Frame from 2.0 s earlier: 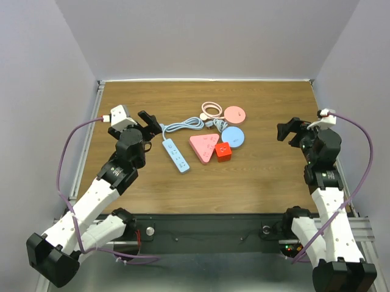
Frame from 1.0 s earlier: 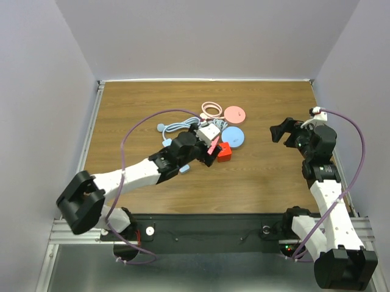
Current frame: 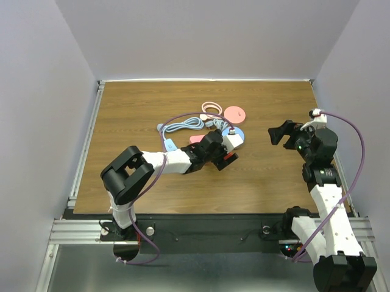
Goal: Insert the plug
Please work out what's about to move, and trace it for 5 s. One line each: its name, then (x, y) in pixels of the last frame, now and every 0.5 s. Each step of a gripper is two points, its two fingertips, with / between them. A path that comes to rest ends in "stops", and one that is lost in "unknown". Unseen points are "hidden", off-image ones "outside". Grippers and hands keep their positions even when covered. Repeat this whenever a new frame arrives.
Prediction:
red cube plug adapter: (225, 155) (225, 156) (226, 156) (226, 153) (234, 130) (240, 118) (243, 116) (244, 117) (242, 117) (240, 117) (241, 123)
robot's left gripper: (218, 144)/(228, 159) (219, 141)/(229, 156) (228, 146)/(233, 154) (225, 142)/(231, 149) (225, 116)/(232, 122) (231, 107)/(235, 114) (232, 104)/(235, 111) (235, 106)/(238, 113) (234, 106)/(238, 112) (203, 105)/(217, 110) (167, 140)/(185, 136)
robot's right gripper: (269, 128)/(287, 130) (267, 129)/(285, 130) (264, 131)/(281, 131) (258, 134)/(272, 133) (255, 130)/(262, 123) (252, 128)/(254, 118) (248, 126)/(247, 112) (247, 122)/(247, 111) (246, 120)/(247, 110) (242, 118)/(246, 111) (241, 121)/(249, 117)

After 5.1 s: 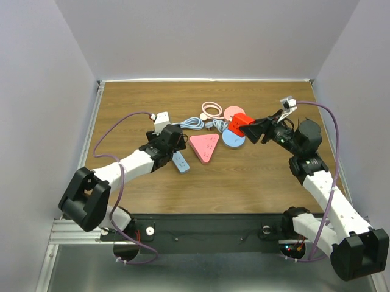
red cube plug adapter: (241, 125) (241, 127) (240, 130) (236, 137) (229, 147) (223, 147) (212, 153) (202, 159) (197, 162) stops
long blue power strip: (176, 156) (176, 156) (176, 156) (181, 156) (191, 156) (195, 156) stops
pink triangular power strip: (205, 147) (205, 147) (205, 147) (208, 148) (216, 149) stops
round blue power socket: (233, 137) (233, 137) (233, 137) (235, 135) (239, 131) stops
round pink power socket: (235, 115) (235, 115) (236, 115) (239, 114) (245, 111) stops
robot's left gripper: (161, 144)/(179, 140) (160, 150)/(178, 147) (167, 149)/(178, 147) (170, 147)/(182, 147) (191, 145)/(201, 149) (190, 141)/(204, 147) (177, 137)/(194, 139) (161, 139)/(179, 137) stops
robot's right gripper: (240, 125)/(248, 120) (239, 129)/(247, 124) (239, 131)/(246, 125) (237, 136)/(244, 132) (228, 147)/(237, 143) (219, 148)/(228, 142) (208, 153)/(215, 144) (199, 163)/(206, 152) (195, 166)/(200, 155) stops

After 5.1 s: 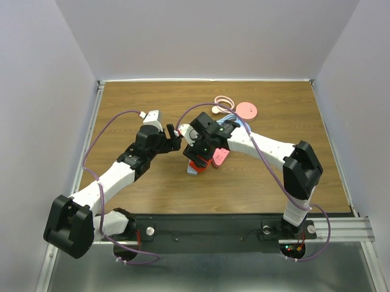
red cube plug adapter: (199, 162) (199, 164) (198, 164) (194, 163) (191, 162) (191, 162) (196, 164) stops
robot's left gripper: (164, 141)/(181, 139) (163, 142)/(180, 141) (163, 143)/(179, 141) (161, 143)/(178, 140) (154, 149)/(170, 143) (148, 146)/(163, 139) (150, 145)/(165, 139) (151, 145)/(167, 139) stops
robot's right gripper: (196, 167)/(202, 155) (195, 168)/(200, 156) (194, 168)/(199, 156) (194, 167)/(199, 155) (185, 170)/(189, 157) (190, 162)/(194, 149) (195, 169)/(198, 155) (195, 170)/(197, 156) (195, 171)/(198, 157) (196, 169)/(199, 156) (196, 166)/(199, 153)

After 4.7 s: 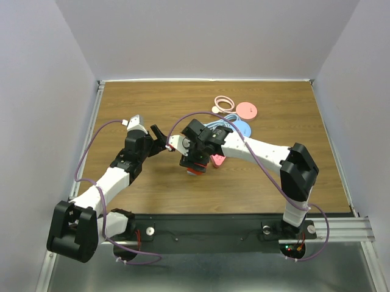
red cube plug adapter: (196, 165) (196, 163) (198, 162) (205, 158) (209, 166) (212, 177) (213, 177) (212, 177) (209, 173) (205, 170) (204, 170)
robot's left gripper: (153, 144)/(168, 138) (153, 143)/(168, 137) (155, 144)/(170, 138) (167, 141)/(179, 144) (195, 155)/(202, 170) (207, 165)/(210, 181) (211, 167)/(214, 182) (213, 172)/(215, 184) (208, 166)/(212, 179) (203, 163)/(208, 176) (204, 164)/(208, 178)
robot's right gripper: (196, 169)/(199, 155) (196, 165)/(199, 152) (198, 167)/(202, 153) (204, 156)/(209, 144) (208, 171)/(209, 160) (211, 179)/(211, 168) (212, 180)/(211, 169) (213, 179)/(211, 168) (208, 173)/(208, 158) (205, 171)/(206, 154) (204, 174)/(202, 163)

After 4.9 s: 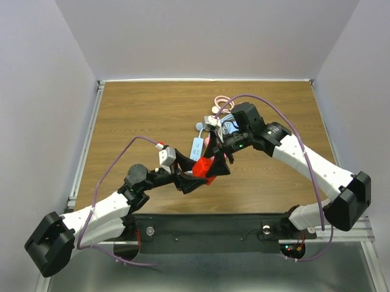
red cube plug adapter: (204, 171) (205, 168) (214, 154) (213, 149) (201, 160) (195, 162) stops
robot's left gripper: (204, 165)/(208, 178) (204, 163)/(209, 174) (194, 153)/(206, 164) (167, 148)/(182, 149) (163, 153)/(176, 150) stops
robot's right gripper: (205, 175)/(202, 159) (204, 171)/(202, 159) (211, 151)/(217, 140) (209, 150)/(215, 139) (195, 166)/(198, 155) (191, 164)/(195, 152) stops

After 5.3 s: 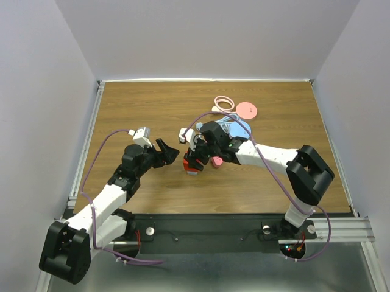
red cube plug adapter: (192, 163) (194, 164) (192, 164) (190, 164) (188, 164) (188, 164) (187, 164) (176, 163) (167, 160) stops
long blue power strip: (196, 156) (196, 156) (195, 157) (195, 157) (194, 157) (194, 158) (194, 158) (186, 158) (180, 156) stops
robot's left gripper: (164, 153)/(178, 150) (164, 152)/(178, 150) (164, 152)/(178, 150) (164, 151)/(177, 150) (164, 151)/(177, 149) (165, 151)/(178, 149) (165, 151)/(178, 149) (154, 143)/(169, 139) (140, 144)/(157, 137) (140, 141)/(157, 134) (145, 129)/(161, 122)
robot's right gripper: (188, 167)/(192, 155) (191, 168)/(195, 156) (190, 169)/(194, 157) (184, 169)/(189, 158) (183, 171)/(190, 160) (183, 172)/(190, 161) (181, 172)/(189, 162) (165, 167)/(174, 158) (158, 164)/(167, 154) (167, 171)/(179, 156) (187, 159)/(203, 145)

